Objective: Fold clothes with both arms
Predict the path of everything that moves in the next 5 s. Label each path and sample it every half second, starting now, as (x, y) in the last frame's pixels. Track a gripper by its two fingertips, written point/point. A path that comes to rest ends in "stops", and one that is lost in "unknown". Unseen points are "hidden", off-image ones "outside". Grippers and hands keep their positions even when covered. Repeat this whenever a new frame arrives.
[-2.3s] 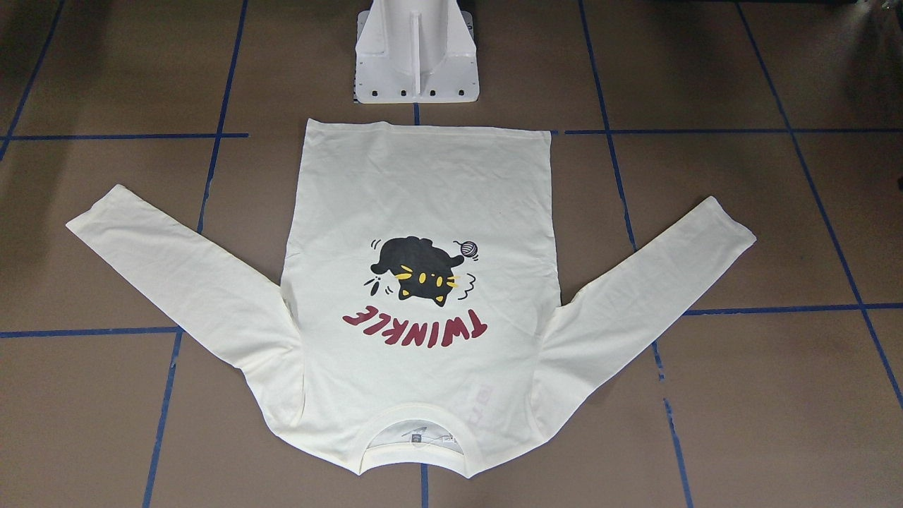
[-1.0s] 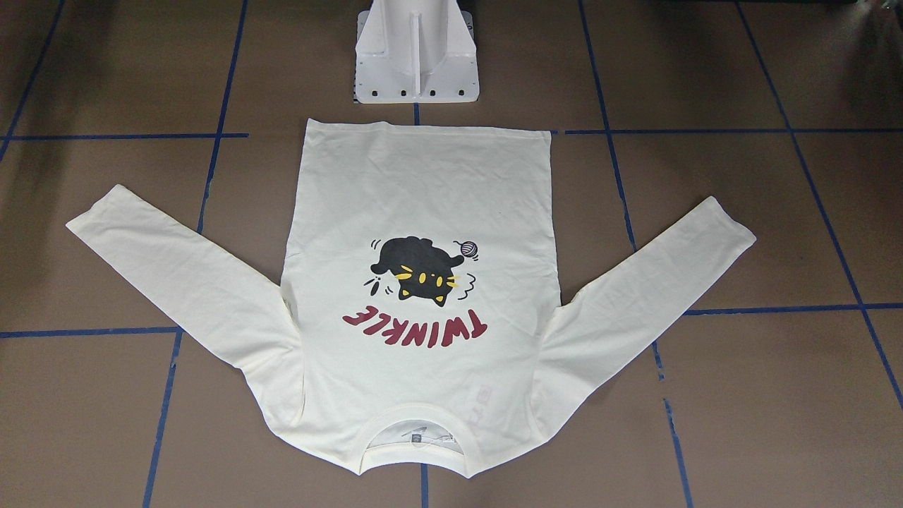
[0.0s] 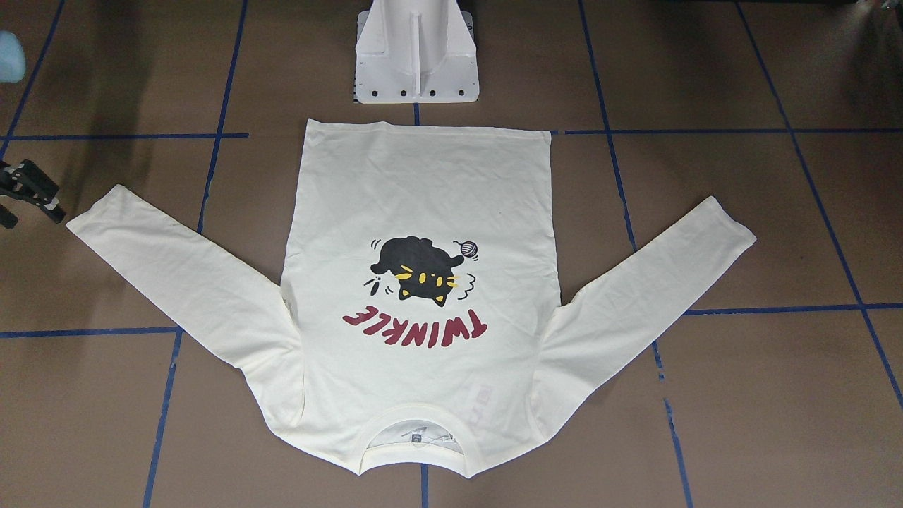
cream long-sleeve shirt with cat print: (416, 295) (416, 295) (416, 295) (416, 295) (416, 295) (416, 295) (418, 295) (426, 296) (434, 297) (440, 298) (445, 299)
robot's right gripper: (62, 219)/(17, 225) (88, 216)/(59, 218) (86, 219)/(60, 221) (84, 222)/(59, 224) (85, 223)/(61, 225) (80, 227)/(74, 227) (85, 222)/(85, 222) (105, 222)/(104, 222) (179, 260)/(178, 260) (261, 317)/(260, 317) (406, 313)/(405, 313)

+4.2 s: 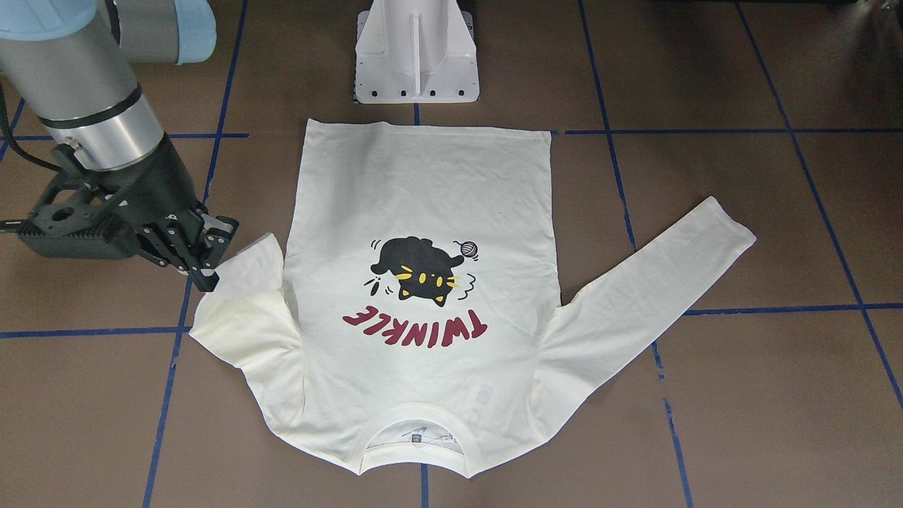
robot's left gripper: outside outside outside outside outside outside outside outside/(882, 228) (863, 241)/(805, 214) (779, 229)/(733, 204) (746, 215)/(706, 189)
robot's right gripper: (212, 285)/(211, 285) (329, 326)/(328, 326) (457, 305)/(456, 305) (521, 300)/(521, 300) (537, 312)/(535, 312) (555, 321)/(507, 320) (473, 334)/(396, 338) (216, 315)/(136, 332) (87, 249)/(9, 266) (69, 222)/outside (65, 212)/outside

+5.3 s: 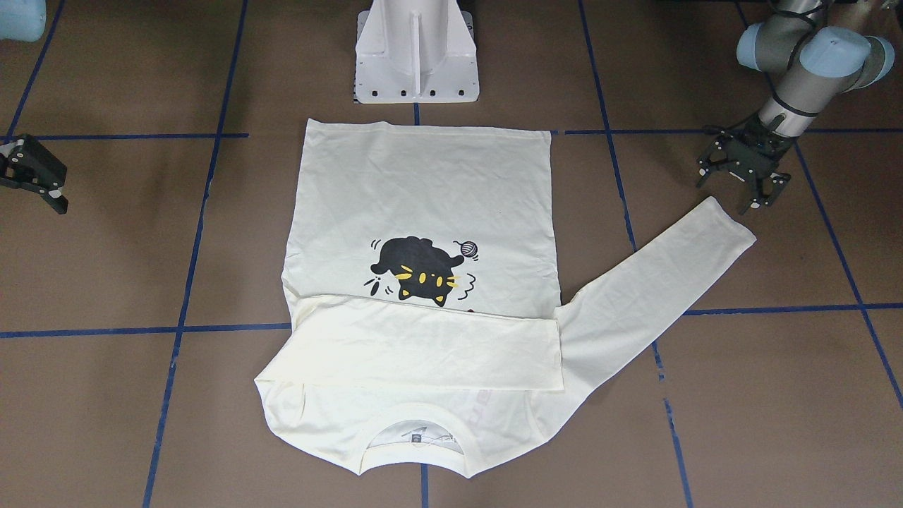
cream long-sleeve shirt with cat print: (450, 299) (450, 299) (450, 299) (448, 300) (445, 301) (442, 302) (425, 301) (420, 301) stops
robot's left gripper: (739, 214)/(700, 189) (734, 215)/(701, 195) (722, 213)/(709, 204) (709, 209)/(708, 209) (723, 254)/(722, 253) (674, 311)/(672, 310) (486, 319)/(484, 319) (374, 297)/(373, 297) (325, 290)/(324, 289) (314, 277)/(277, 265) (474, 358)/(413, 329)
robot's right gripper: (64, 210)/outside (64, 209)/outside (64, 209)/outside (64, 209)/outside (62, 210)/outside (58, 210)/outside (53, 211)/outside (50, 213)/outside (50, 214)/outside (55, 218)/outside (129, 230)/(54, 249)

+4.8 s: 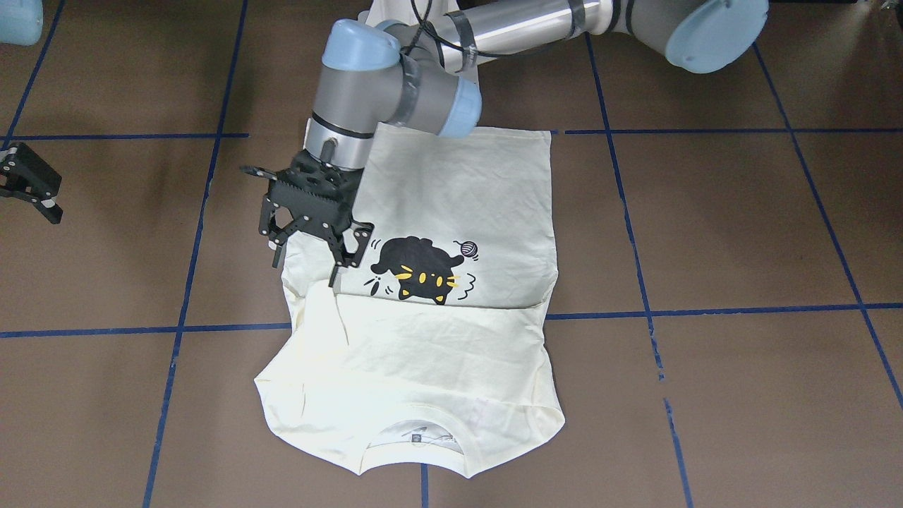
robot's left gripper: (388, 319)/(330, 294) (583, 388)/(515, 352) (681, 383)/(604, 338) (685, 356)/(607, 311) (690, 341)/(613, 297) (694, 338)/(618, 295) (694, 338)/(619, 296) (697, 337)/(621, 295) (697, 337)/(621, 295) (691, 337)/(617, 295) (685, 337)/(613, 296)
robot's right gripper: (83, 226)/(5, 242) (190, 241)/(118, 260) (278, 268)/(218, 282) (322, 266)/(273, 280) (338, 289)/(302, 301) (347, 288)/(314, 300) (344, 287)/(315, 298) (332, 293)/(318, 298) (311, 301)/(310, 302) (279, 302)/(279, 302) (272, 304)/(260, 308)

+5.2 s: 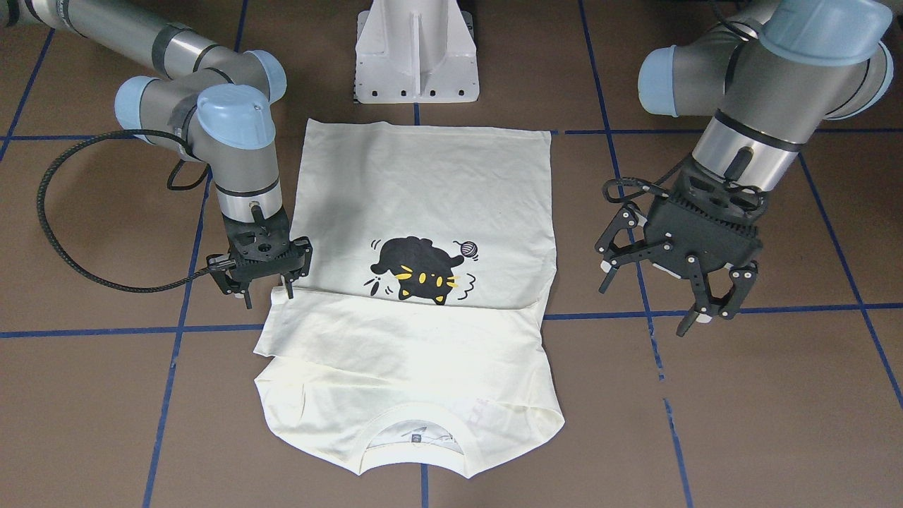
robot's left gripper: (676, 332)/(605, 292) (605, 276)/(547, 249) (581, 204)/(531, 187) (578, 170)/(536, 161) (560, 142)/(530, 138) (551, 136)/(527, 133) (553, 138)/(530, 135) (553, 139)/(530, 136) (554, 140)/(532, 138) (552, 141)/(534, 139) (546, 138)/(536, 137)
robot's right gripper: (286, 297)/(254, 305) (330, 234)/(274, 240) (342, 150)/(297, 150) (331, 120)/(289, 117) stops

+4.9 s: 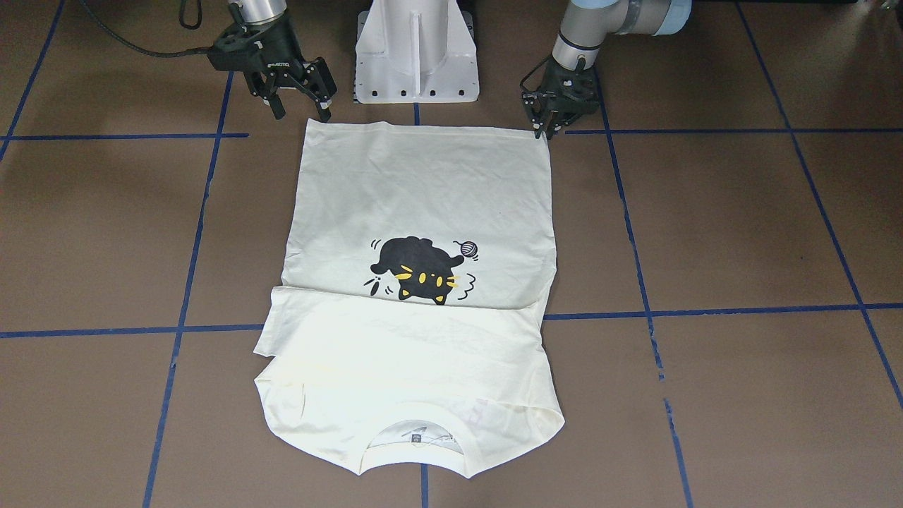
cream long-sleeve shirt with cat print: (416, 299) (416, 299) (416, 299) (416, 299) (416, 299) (416, 299) (416, 299) (416, 299) (416, 299) (418, 269) (420, 222)
robot's left gripper: (546, 139)/(536, 138) (539, 138)/(539, 138) (536, 136)/(536, 136) (535, 135)/(535, 135) (535, 135)/(534, 135) (535, 135)/(535, 135) (535, 135)/(535, 135) (535, 135)/(535, 135) (534, 134)/(534, 134) (527, 102)/(526, 102) (527, 24)/(526, 24)
robot's right gripper: (326, 121)/(284, 118) (321, 123)/(280, 119) (318, 121)/(287, 115) (317, 119)/(287, 112) (314, 126)/(289, 119) (317, 125)/(294, 119) (317, 125)/(301, 121) (314, 125)/(306, 123) (314, 124)/(314, 124) (309, 106)/(309, 106) (275, 37)/(274, 37)

